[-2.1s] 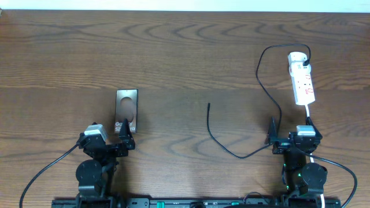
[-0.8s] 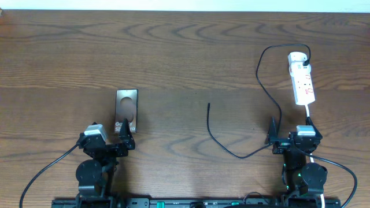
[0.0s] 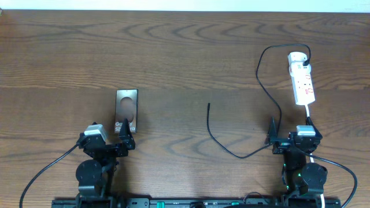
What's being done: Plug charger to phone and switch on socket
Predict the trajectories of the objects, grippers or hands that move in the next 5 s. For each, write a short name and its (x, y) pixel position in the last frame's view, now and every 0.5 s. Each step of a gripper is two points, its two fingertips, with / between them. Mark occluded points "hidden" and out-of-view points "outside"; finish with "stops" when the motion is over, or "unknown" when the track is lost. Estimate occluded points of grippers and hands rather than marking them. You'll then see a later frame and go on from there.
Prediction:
robot's left gripper: (98, 124)/(126, 122) (98, 120)/(127, 118) (102, 94)/(132, 90) (119, 77)/(146, 80) (112, 79)/(140, 80) (108, 87)/(136, 84) (113, 93)/(140, 91) (115, 96)/(140, 95) (116, 101)/(141, 100) (116, 108)/(141, 107) (117, 108)/(141, 107)

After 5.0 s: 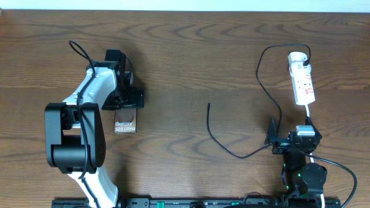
Galaxy smartphone: (126, 111) (126, 111) (126, 111) (126, 111) (125, 111) (125, 111) (126, 110) (125, 102) (125, 92) (133, 91) (141, 87)
robot's left gripper: (117, 108)/(141, 107) (117, 112)/(141, 111) (116, 112)/(141, 111) (117, 112)/(139, 111) (118, 112)/(137, 111) (118, 112)/(137, 111) (118, 112)/(137, 111) (118, 102)/(138, 101) (113, 90)/(135, 89) (124, 94)/(144, 88) (142, 93)/(151, 76)

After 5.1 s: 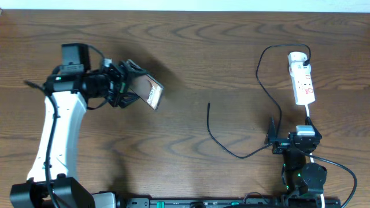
Galaxy smartphone: (141, 86) (139, 76) (140, 75) (137, 72) (128, 91) (124, 96) (123, 96) (124, 96) (128, 95) (134, 94) (140, 93)
robot's left gripper: (141, 93)/(147, 72) (142, 87)/(138, 61) (144, 87)/(139, 61) (139, 82)/(135, 57) (121, 98)/(129, 77) (115, 102)/(127, 84) (114, 102)/(126, 83) (118, 103)/(127, 83) (127, 105)/(129, 82) (136, 104)/(134, 82) (139, 104)/(137, 81)
robot's right gripper: (272, 118)/(305, 118) (272, 118)/(305, 118) (272, 118)/(305, 118) (272, 118)/(305, 118) (272, 118)/(305, 118) (272, 116)/(305, 115) (264, 96)/(296, 90) (226, 54)/(230, 47) (173, 75)/(178, 76) (150, 86)/(159, 86) (141, 91)/(152, 91)

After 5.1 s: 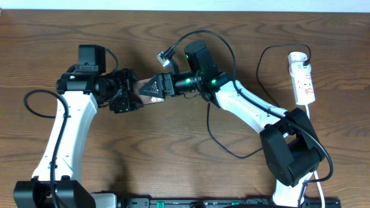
Galaxy smartphone: (142, 93) (143, 93) (144, 93) (145, 92) (145, 92) (145, 91) (145, 91) (153, 81) (160, 67) (157, 51) (150, 44)
robot's left gripper: (142, 103)/(140, 81) (144, 103)/(142, 80) (146, 103)/(143, 80) (146, 103)/(143, 80) (145, 103)/(143, 80) (145, 103)/(143, 79) (145, 102)/(144, 74) (144, 81)/(150, 55) (137, 74)/(148, 52) (132, 62)/(142, 39) (135, 57)/(142, 32)
robot's right gripper: (140, 92)/(151, 92) (140, 90)/(150, 91) (139, 90)/(147, 91) (141, 89)/(145, 90) (144, 89)/(144, 89) (144, 89)/(144, 89) (144, 88)/(144, 89) (154, 78)/(155, 78) (167, 62)/(167, 62) (162, 48)/(162, 49) (153, 41)/(153, 41)

